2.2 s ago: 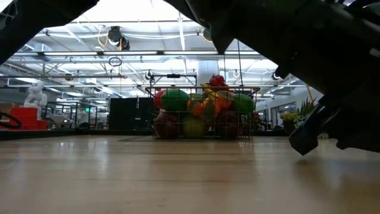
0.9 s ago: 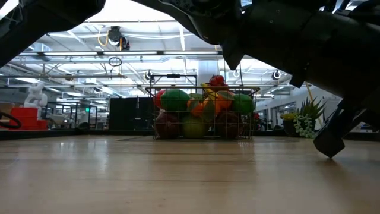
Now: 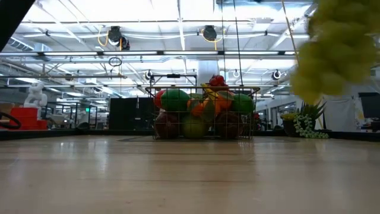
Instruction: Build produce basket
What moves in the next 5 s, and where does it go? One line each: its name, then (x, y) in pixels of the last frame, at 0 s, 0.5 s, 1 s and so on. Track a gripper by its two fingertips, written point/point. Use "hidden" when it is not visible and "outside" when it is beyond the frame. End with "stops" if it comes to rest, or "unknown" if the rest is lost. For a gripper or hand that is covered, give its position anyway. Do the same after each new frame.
green grape bunch: (337, 45) (322, 5) hidden hidden hidden hidden hidden hidden hidden hidden hidden

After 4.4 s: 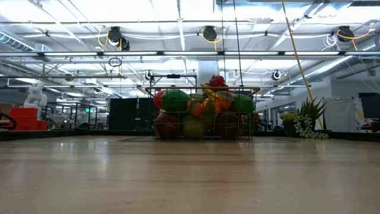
green grape bunch: hidden hidden (160, 3) (172, 25) (191, 63) (195, 59) (195, 57) (194, 76) (194, 83) stops
robot's left gripper: outside outside outside outside (193, 27)/(193, 27) (199, 28)/(200, 28) (194, 24)/(194, 24) (200, 50)/(202, 49) (198, 68)/(199, 67) (181, 72)/(188, 72) (190, 50)/(197, 44)

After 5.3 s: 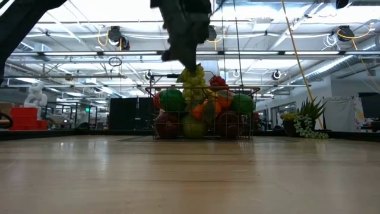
green grape bunch: (194, 84) (202, 91) stops
robot's left gripper: (193, 68)/(195, 67) (193, 78)/(193, 78) (193, 53)/(193, 53) outside outside outside outside outside outside outside outside
robot's right gripper: outside outside outside outside outside outside outside outside outside outside (302, 11)/(302, 11)

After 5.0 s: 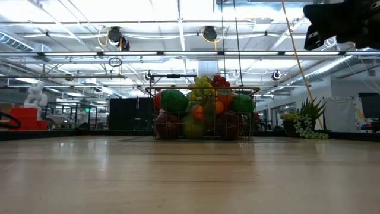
robot's left gripper: outside outside (140, 3)/(140, 2) (126, 15)/(126, 14) (122, 9)/(122, 8) (122, 9)/(122, 8) (122, 9)/(122, 9) (123, 7)/(123, 6) (120, 17)/(120, 16) (94, 36)/(94, 36) (82, 45)/(82, 45)
robot's right gripper: (302, 11)/(302, 11) (297, 18)/(297, 18) (294, 24)/(294, 24) (296, 19)/(296, 19) (302, 12)/(302, 12) (309, 5)/(309, 5) (299, 20)/(299, 20) (297, 54)/(297, 54) (294, 59)/(294, 59) stops

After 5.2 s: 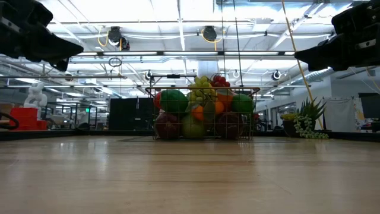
robot's left gripper: (82, 49)/(82, 49) (86, 53)/(86, 53) (88, 52)/(88, 52) (89, 48)/(89, 48) (81, 44)/(80, 44) stops

